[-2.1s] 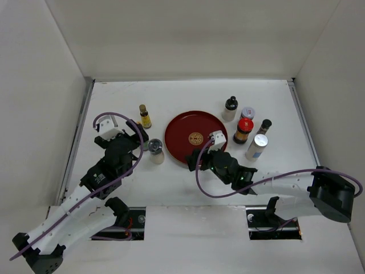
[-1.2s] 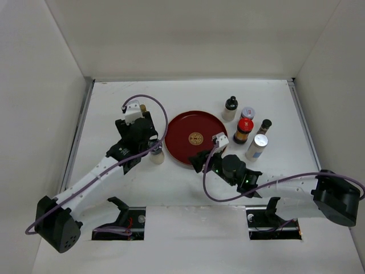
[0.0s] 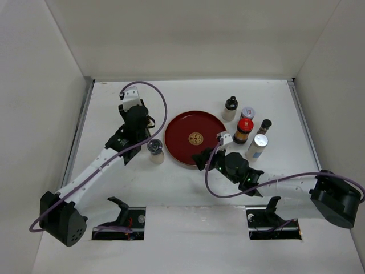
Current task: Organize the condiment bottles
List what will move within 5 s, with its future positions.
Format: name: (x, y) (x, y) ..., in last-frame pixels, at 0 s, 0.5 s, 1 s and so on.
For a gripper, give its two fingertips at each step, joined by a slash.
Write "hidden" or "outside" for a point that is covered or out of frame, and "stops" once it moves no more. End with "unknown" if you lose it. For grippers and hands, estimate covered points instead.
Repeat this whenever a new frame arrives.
clear grinder with dark top: (156, 151) (156, 151) (156, 151) (156, 151) (156, 151) hidden hidden hidden hidden hidden (176, 127)
robot's left gripper: (133, 112)/(140, 110) (164, 93)/(172, 92) (177, 99)/(183, 99) (171, 97)/(190, 96) (139, 121)/(161, 117) (144, 145)/(165, 144) (147, 143)/(160, 142) (164, 121)/(177, 121) (170, 120)/(183, 121) (162, 115)/(183, 115) (134, 108)/(150, 104)
robot's right gripper: (192, 155)/(201, 151) (199, 149)/(208, 147) (201, 147)/(211, 145) (201, 147)/(211, 145) (206, 146)/(211, 145) (201, 148)/(215, 146) stops

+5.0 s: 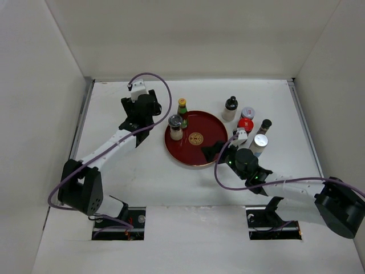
dark jar with red lid: (243, 131) (243, 131) (243, 131) (243, 131) (243, 131) (243, 131) (243, 131) (243, 131) (240, 130) (217, 124) (197, 119)
robot's left gripper: (134, 107)/(151, 103) (140, 108)/(147, 106) (144, 111)/(150, 111) (171, 128)/(177, 129) (163, 134)/(182, 135) (143, 132)/(163, 128) (135, 142)/(153, 134) stops
robot's right gripper: (202, 147)/(215, 145) (201, 148)/(214, 146) (201, 148)/(214, 146) (204, 145)/(217, 143) (209, 142)/(222, 142) (224, 120)/(234, 122) (240, 111)/(260, 115) (234, 122)/(253, 125) (235, 126)/(250, 127) (210, 112)/(225, 111) (192, 114)/(206, 111)

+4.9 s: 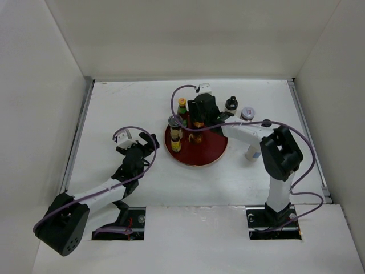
tall white shaker with silver lid: (257, 147) (257, 147) (257, 147) (257, 147) (248, 144) (215, 133) (194, 131) stops
white bottle with black cap: (230, 109) (230, 109) (230, 109) (230, 109) (230, 109) (230, 109) (230, 109) (230, 109) (230, 109) (223, 120) (216, 132)
robot's right gripper: (193, 114)/(206, 111) (191, 109)/(207, 106) (249, 112)/(270, 119) (255, 133)/(274, 140) (254, 132)/(267, 137) (204, 121)/(217, 120) (188, 120)/(200, 118) (188, 114)/(207, 111) (228, 99)/(246, 102) (223, 103)/(239, 104) (226, 102)/(239, 103)

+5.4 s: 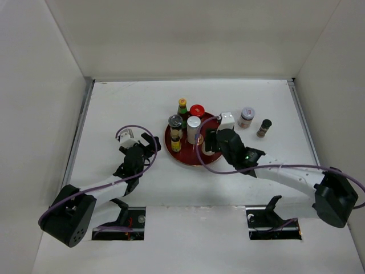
white bottle with black cap: (209, 143) (202, 148) (197, 150) stops
short jar with grey lid: (246, 117) (246, 117) (246, 117) (246, 117) (242, 118) (222, 120) (214, 123) stops
small spice bottle with black cap: (264, 128) hidden hidden hidden (264, 128) (264, 128) (264, 128) hidden hidden hidden (215, 140)
robot's right gripper: (205, 138)/(218, 135) (188, 145)/(202, 141) (218, 114)/(238, 116) (244, 106)/(261, 112) (241, 110)/(253, 114) (218, 106)/(231, 107) (209, 118)/(222, 118) (228, 104)/(246, 108) (260, 115)/(277, 124) (260, 119)/(269, 123) (213, 130)/(222, 130)

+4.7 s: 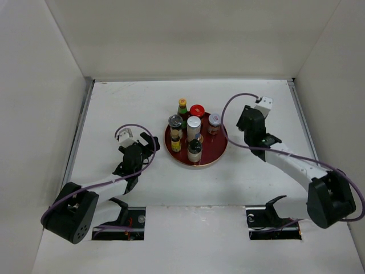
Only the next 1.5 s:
robot's right gripper: (243, 116)/(252, 119) (210, 136)/(219, 135) (208, 133)/(227, 133) (251, 127)/(265, 137)

